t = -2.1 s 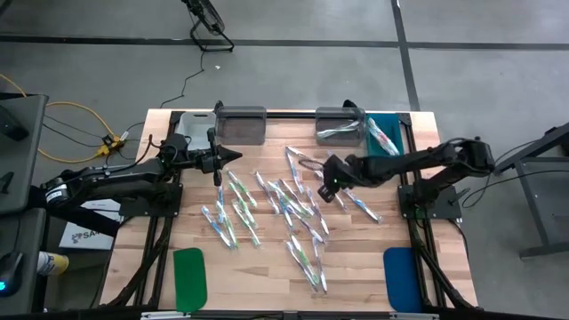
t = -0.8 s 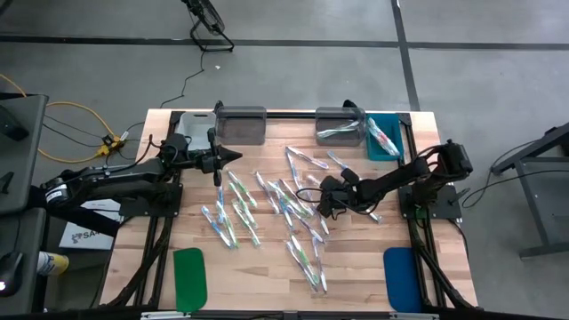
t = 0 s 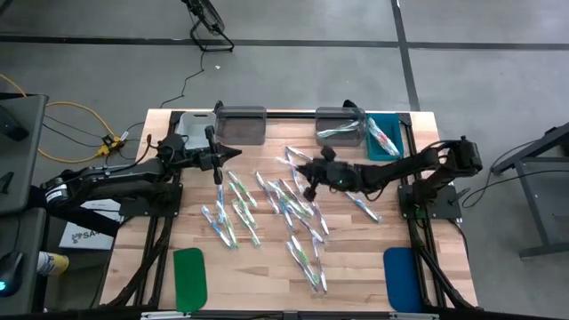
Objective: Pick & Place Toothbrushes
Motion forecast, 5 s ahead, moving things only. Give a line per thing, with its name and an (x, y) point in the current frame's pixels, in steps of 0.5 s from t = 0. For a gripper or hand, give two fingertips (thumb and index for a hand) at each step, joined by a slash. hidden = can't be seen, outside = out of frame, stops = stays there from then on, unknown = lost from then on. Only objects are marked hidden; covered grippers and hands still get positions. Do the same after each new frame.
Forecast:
wrapped purple toothbrush: (299, 167) (294, 153) (293, 154) (290, 151) (288, 148) (286, 148) (279, 142) (261, 125) (247, 116) (245, 124) (245, 130)
robot's left gripper: (242, 151)/(242, 151) (258, 147)/(258, 149) (283, 143)/(283, 157) (282, 140)/(282, 154) (282, 138)/(282, 152) (282, 144)/(282, 146) (283, 144)/(283, 145) (273, 123)/(273, 123) (251, 113)/(251, 113) (250, 120)/(250, 121) (250, 121)/(249, 123)
robot's right gripper: (296, 168)/(296, 167) (288, 152)/(288, 151) (287, 153)/(287, 153) (287, 150)/(287, 149) (284, 145)/(284, 144) (284, 145)/(284, 145) (284, 148)/(285, 141) (299, 149)/(302, 140) (308, 149)/(312, 141) (314, 150)/(318, 141) (315, 151)/(319, 142)

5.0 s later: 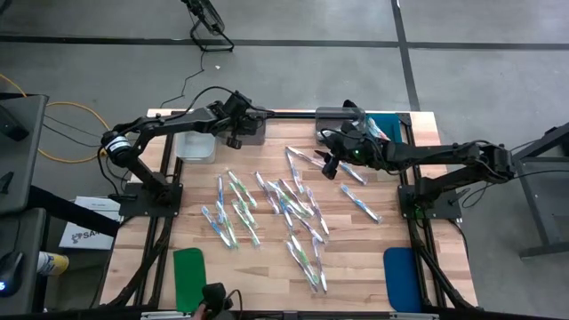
wrapped purple toothbrush: (308, 158) (308, 158) (308, 158) (308, 158) (308, 158) (308, 158) (308, 158) (303, 158) (297, 147) (294, 143) (288, 141)
robot's left gripper: (250, 121)/(249, 123) (249, 116)/(247, 124) (249, 115)/(247, 124) (250, 121)/(248, 129) (240, 129)/(239, 138) (237, 133)/(237, 142) (238, 135)/(238, 144) (241, 125)/(241, 134) (260, 134)/(259, 144) (270, 143)/(267, 150) (278, 142)/(274, 145)
robot's right gripper: (315, 151)/(319, 142) (317, 152)/(321, 144) (321, 153)/(325, 146) (329, 164)/(333, 157) (323, 171)/(327, 163) (319, 169)/(323, 162) (319, 168)/(320, 166) (316, 170)/(317, 170) (311, 160)/(311, 160) stops

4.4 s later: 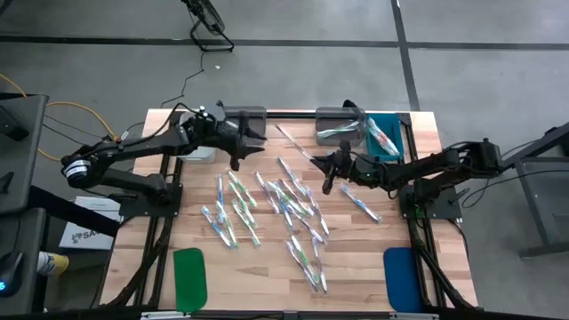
wrapped purple toothbrush: (295, 143) (289, 141) (283, 139) (274, 135) (263, 128) (252, 122) (243, 118) (243, 126) stops
human hand: outside outside outside outside outside outside (174, 315)/(179, 305) (176, 308)/(185, 293) (174, 305)/(182, 288) outside outside
robot's left gripper: (267, 140)/(265, 149) (277, 143)/(273, 147) (280, 139)/(277, 141) (278, 134)/(274, 136) (273, 134)/(272, 135) (250, 118)/(249, 119) (232, 109)/(232, 111) (237, 117)/(236, 120) (234, 108)/(230, 117) (234, 109)/(232, 120) (237, 108)/(236, 120)
robot's right gripper: (310, 159)/(310, 159) (308, 160)/(308, 160) (302, 157)/(302, 157) (285, 161)/(286, 161) (286, 163)/(286, 162) (298, 162)/(302, 156) (310, 160)/(314, 153) (311, 162)/(315, 156) (318, 166)/(322, 160) (327, 170)/(332, 164) (343, 182)/(350, 178)

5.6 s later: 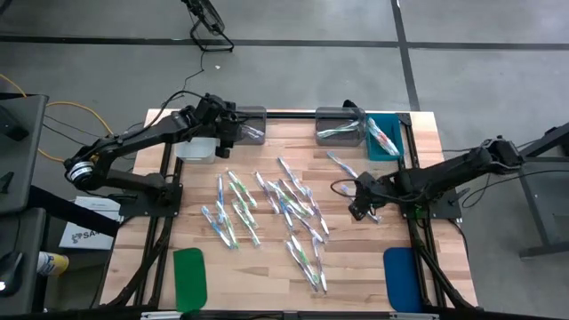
wrapped blue toothbrush: (361, 204) (360, 204) (359, 204) (358, 204) (341, 190) (319, 171) (297, 153) (283, 149) (269, 146) (263, 138) (240, 126)
robot's left gripper: (244, 124)/(243, 136) (239, 132)/(238, 144) (234, 137)/(234, 150) (235, 137)/(234, 150) (238, 138)/(237, 151) (262, 144)/(259, 157) (271, 141)/(268, 154) (271, 139)/(268, 153) (270, 144)/(270, 146) (267, 140)/(267, 140) (244, 126)/(244, 127)
robot's right gripper: (354, 204)/(360, 199) (361, 212)/(368, 206) (365, 213)/(370, 207) (366, 211)/(367, 210) (345, 197)/(345, 196) (316, 171)/(317, 170) (296, 158)/(297, 157) (272, 151)/(272, 151) (270, 150)/(270, 149) (275, 158)/(279, 148) (297, 170)/(302, 159)

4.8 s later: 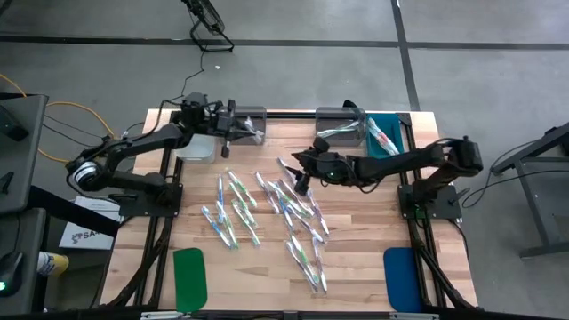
wrapped blue toothbrush: (252, 130) (220, 119) (204, 127) (201, 134) (198, 139) (198, 140) stops
robot's left gripper: (255, 132)/(255, 133) (223, 120)/(223, 121) (205, 127)/(205, 128) (205, 135)/(205, 135) (203, 131)/(204, 132) (199, 130)/(204, 136) (208, 120)/(212, 127) (211, 113)/(215, 121) (218, 120)/(221, 129) (225, 132)/(226, 140) (229, 134)/(229, 142)
robot's right gripper: (286, 167)/(291, 156) (304, 172)/(310, 162) (312, 175)/(318, 165) (320, 175)/(327, 165) (327, 180)/(334, 170) (338, 188)/(346, 178) (342, 194)/(350, 185) (344, 200)/(352, 192) (352, 189)/(361, 183) (345, 172)/(354, 165) (344, 174)/(352, 167)

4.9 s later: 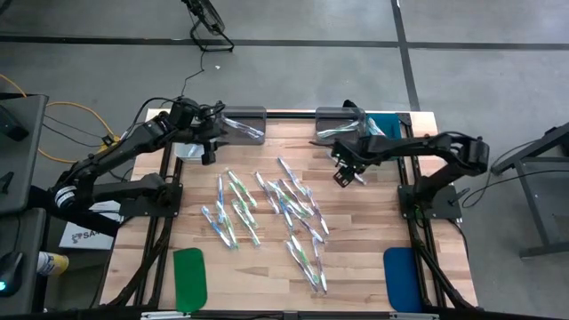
wrapped light blue toothbrush: (347, 168) (345, 169) (344, 170) (319, 167) (294, 164) (279, 168) (275, 166) (265, 161) (236, 148) (207, 135) (198, 139)
robot's left gripper: (228, 133)/(229, 142) (229, 134)/(230, 143) (229, 134)/(230, 143) (237, 139)/(236, 149) (256, 152)/(254, 161) (272, 160)/(269, 170) (274, 159)/(271, 169) (273, 163)/(273, 164) (239, 131)/(239, 131) (210, 120)/(210, 121) (205, 134)/(205, 134)
robot's right gripper: (345, 174)/(353, 167) (345, 176)/(351, 169) (346, 175)/(347, 174) (327, 174)/(327, 173) (293, 167)/(293, 166) (278, 171)/(278, 170) (272, 166)/(272, 165) (272, 168)/(273, 165) (293, 176)/(300, 164) (315, 172)/(323, 162) (326, 170)/(335, 160)

